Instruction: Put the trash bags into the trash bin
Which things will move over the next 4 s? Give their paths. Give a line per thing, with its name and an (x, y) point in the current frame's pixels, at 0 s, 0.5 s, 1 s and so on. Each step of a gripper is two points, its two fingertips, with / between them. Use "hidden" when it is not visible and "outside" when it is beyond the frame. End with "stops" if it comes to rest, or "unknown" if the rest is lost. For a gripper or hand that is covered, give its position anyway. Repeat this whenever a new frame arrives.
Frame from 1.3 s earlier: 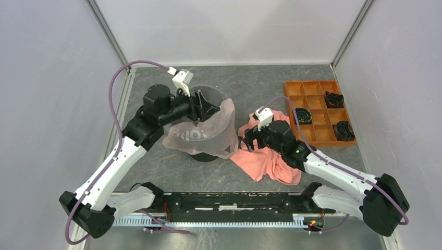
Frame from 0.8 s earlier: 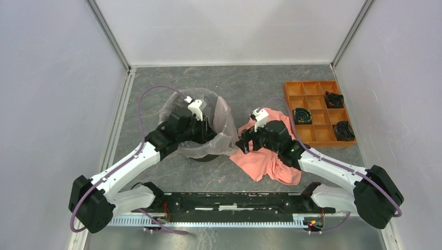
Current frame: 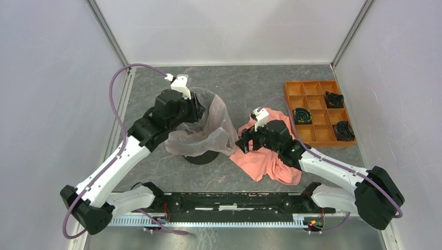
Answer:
black trash bin: (198, 127) (198, 127) (198, 127) (175, 128) (144, 132) (135, 134) stops
translucent pink trash bag: (200, 124) (198, 124) (197, 123) (174, 123) (141, 131) (132, 134) stops
robot's left gripper: (198, 108)/(204, 108) (199, 117)/(201, 117) (181, 109)/(193, 110) (159, 109)/(176, 111) (141, 111)/(160, 113) (144, 111)/(164, 113) (147, 112)/(167, 113) (140, 108)/(161, 107) (126, 106)/(147, 105)
robot's right gripper: (236, 142)/(249, 134) (233, 143)/(245, 135) (229, 134)/(242, 124) (202, 145)/(208, 126) (163, 160)/(162, 139) (166, 166)/(169, 144) (199, 155)/(209, 136) (239, 115)/(260, 99) (255, 107)/(279, 92)

